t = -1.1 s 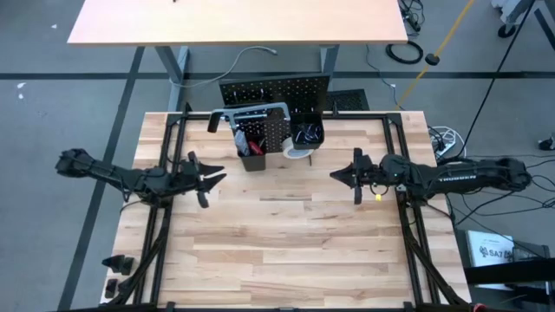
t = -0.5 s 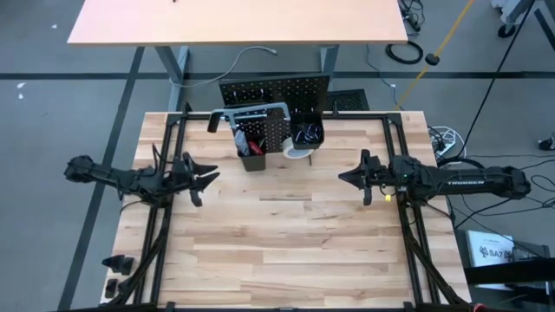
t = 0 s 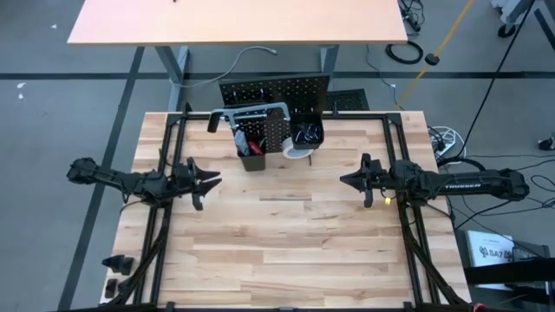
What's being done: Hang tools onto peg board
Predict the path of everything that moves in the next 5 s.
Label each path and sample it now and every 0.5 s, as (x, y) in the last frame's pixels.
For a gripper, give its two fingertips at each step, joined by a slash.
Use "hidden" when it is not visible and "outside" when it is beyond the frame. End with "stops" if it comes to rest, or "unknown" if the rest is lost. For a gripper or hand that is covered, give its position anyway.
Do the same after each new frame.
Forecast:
robot's left gripper: (221, 174)/(222, 180) (224, 191)/(224, 198) stops
robot's right gripper: (339, 179)/(339, 179) (340, 183)/(340, 183) (340, 183)/(340, 183) (340, 183)/(340, 183) (345, 183)/(345, 183) stops

